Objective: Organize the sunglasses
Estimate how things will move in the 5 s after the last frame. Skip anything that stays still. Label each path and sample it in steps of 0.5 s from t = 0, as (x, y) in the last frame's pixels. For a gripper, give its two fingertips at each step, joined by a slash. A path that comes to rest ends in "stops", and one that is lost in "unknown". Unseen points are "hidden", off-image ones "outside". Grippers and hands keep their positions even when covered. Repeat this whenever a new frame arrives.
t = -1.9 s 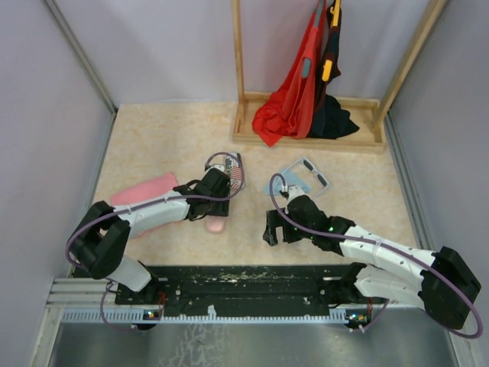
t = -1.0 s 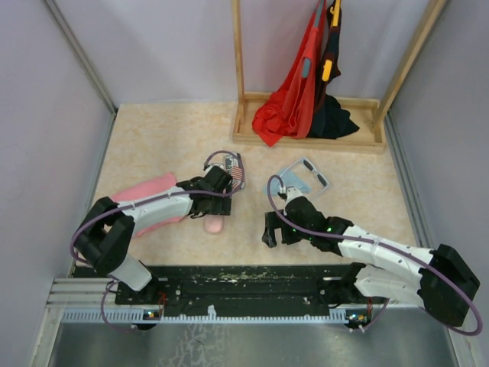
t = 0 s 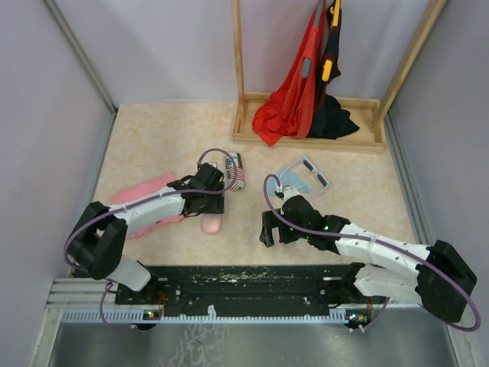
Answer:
pink glasses case: (212, 212) (218, 192) (229, 177) (236, 172) (241, 174) (240, 177) (243, 152) (237, 143) (233, 145) (240, 205) (246, 212)
robot's left gripper: (205, 209)/(221, 209) (212, 189)/(227, 192) (228, 166)/(234, 182) (236, 161)/(235, 184) (241, 162)/(238, 186) (241, 164)/(237, 188) (234, 141)/(240, 162) (223, 119)/(237, 133) (218, 135)/(233, 149) (236, 200)/(244, 215) (248, 204)/(252, 216)
robot's right gripper: (260, 238)/(283, 231) (256, 217)/(277, 209) (252, 208)/(263, 180) (244, 203)/(250, 166) (238, 200)/(242, 166) (238, 193)/(240, 169) (241, 165)/(251, 149) (242, 140)/(263, 132) (265, 166)/(291, 152) (294, 186)/(321, 178) (298, 193)/(324, 187)

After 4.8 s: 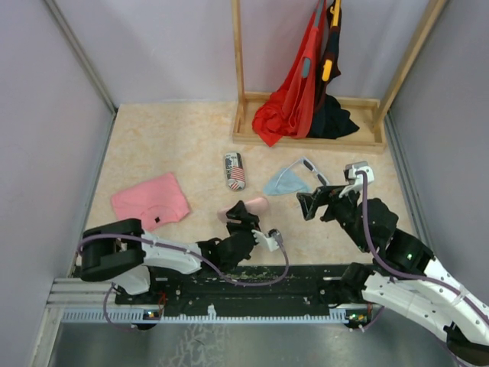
pink glasses case: (244, 210) (251, 214) (251, 222) (251, 223) (251, 230) (251, 232) (251, 233) (251, 233) (251, 233) (251, 230) (248, 214)
robot's left gripper: (242, 203)/(247, 216) (253, 211)/(255, 220) (253, 218)/(255, 229) (252, 220)/(257, 237) (250, 224)/(258, 244) (247, 225)/(264, 249) (212, 209)/(235, 213) (211, 221)/(230, 224) (220, 226)/(235, 230) (223, 227)/(232, 230) (220, 206)/(231, 208)
robot's right gripper: (298, 192)/(324, 186) (296, 195)/(322, 189) (296, 197)/(321, 191) (295, 198)/(321, 191) (295, 202)/(320, 195) (288, 210)/(313, 201) (269, 219)/(288, 208) (270, 217)/(287, 211) (273, 225)/(285, 223) (274, 224)/(276, 223) (269, 206)/(269, 206)

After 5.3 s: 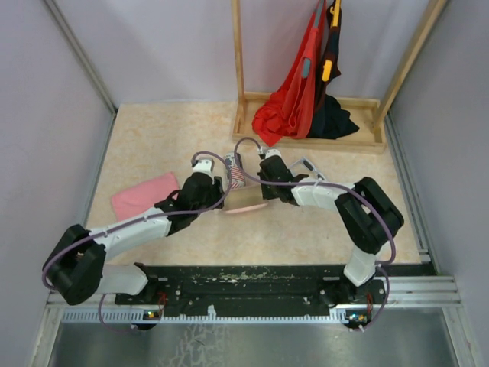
pink glasses case: (244, 200) (245, 194) (245, 194) (244, 193) (243, 190) stops
light blue cleaning cloth: (287, 183) (287, 183) (287, 183) (287, 183) (287, 183) (287, 183) (287, 183) (286, 183) (287, 182) (290, 181) (277, 196)
robot's left gripper: (211, 193)/(224, 194) (207, 191)/(221, 191) (212, 201)/(225, 201) (214, 193)/(224, 193) (214, 185)/(225, 185) (212, 184)/(224, 183) (202, 179)/(220, 177) (200, 186)/(218, 184) (199, 187)/(218, 185) (198, 189)/(217, 187) (193, 189)/(211, 187)
robot's right gripper: (265, 192)/(265, 192) (264, 185)/(264, 184) (261, 187)/(265, 186) (261, 187)/(265, 186) (260, 183)/(263, 182) (256, 180)/(265, 177) (280, 173)/(291, 172) (297, 184)/(309, 185) (299, 188)/(302, 188) (310, 173)/(311, 173) (273, 185)/(273, 185)

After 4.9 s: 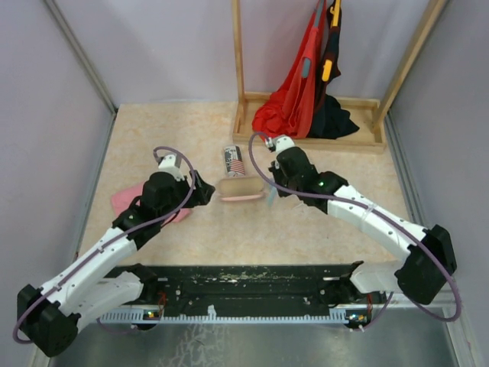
light blue cleaning cloth: (277, 192) (272, 224) (274, 223) (276, 223) (276, 223) (276, 223) (271, 228) (263, 240) (258, 242) stops
robot's left gripper: (194, 189)/(212, 187) (194, 197)/(212, 196) (227, 224)/(243, 228) (249, 234)/(264, 236) (249, 233)/(261, 234) (256, 235)/(259, 235) (248, 241)/(248, 241) (247, 259)/(249, 260) (222, 242)/(233, 242) (210, 237)/(220, 236) (209, 237)/(218, 236)
robot's right gripper: (278, 182)/(279, 182) (284, 228)/(293, 224) (295, 219)/(304, 219) (300, 213)/(310, 214) (300, 216)/(310, 216) (300, 216)/(310, 216) (295, 221)/(305, 221) (286, 227)/(296, 226) (279, 225)/(290, 222) (271, 224)/(281, 220) (271, 229)/(280, 225)

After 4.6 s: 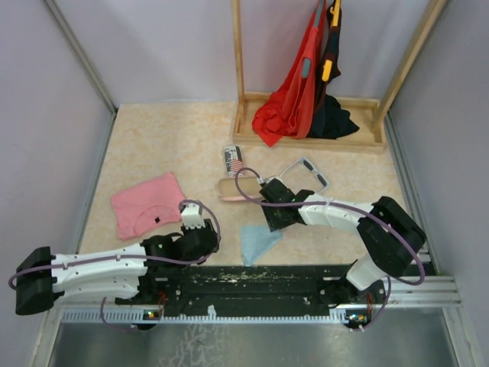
light blue cleaning cloth: (258, 242) (258, 242) (258, 242) (259, 241) (259, 241) (259, 241) (259, 242) (261, 237) (264, 230) (264, 235) (264, 238)
robot's left gripper: (210, 237)/(219, 236) (208, 237)/(217, 237) (210, 236)/(220, 235) (225, 232)/(238, 234) (233, 230)/(244, 232) (240, 229)/(248, 231) (246, 232)/(247, 232) (248, 226)/(248, 226) (255, 229)/(255, 229) (253, 231)/(253, 231) (249, 240)/(249, 240)
robot's right gripper: (271, 227)/(281, 223) (271, 229)/(279, 226) (273, 227)/(274, 227) (271, 225)/(272, 225) (270, 225)/(270, 225) (271, 225)/(271, 225) (273, 227)/(273, 227) (274, 222)/(274, 222) (275, 217)/(275, 217) (275, 218)/(276, 218) (278, 230)/(279, 230)

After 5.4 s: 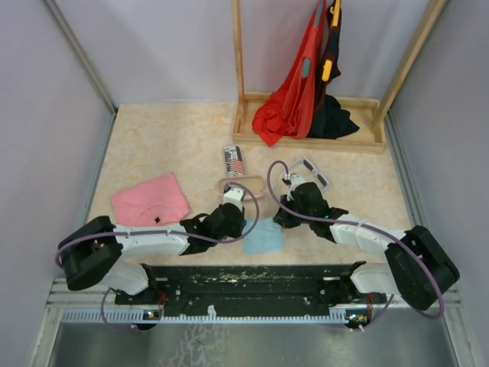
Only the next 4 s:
robot's left gripper: (244, 221)/(244, 221) (247, 217)/(247, 217) (248, 213)/(248, 213) (249, 215)/(249, 215) (248, 221)/(248, 221) (246, 228)/(248, 230) (245, 231)/(247, 232) (242, 224)/(250, 228) (243, 224)/(248, 227)
robot's right gripper: (275, 218)/(275, 218) (275, 210)/(276, 210) (277, 206)/(277, 206) (278, 210)/(278, 209) (277, 216)/(279, 215) (276, 219)/(279, 217) (279, 217)/(284, 216) (275, 215)/(281, 213) (277, 219)/(282, 217)

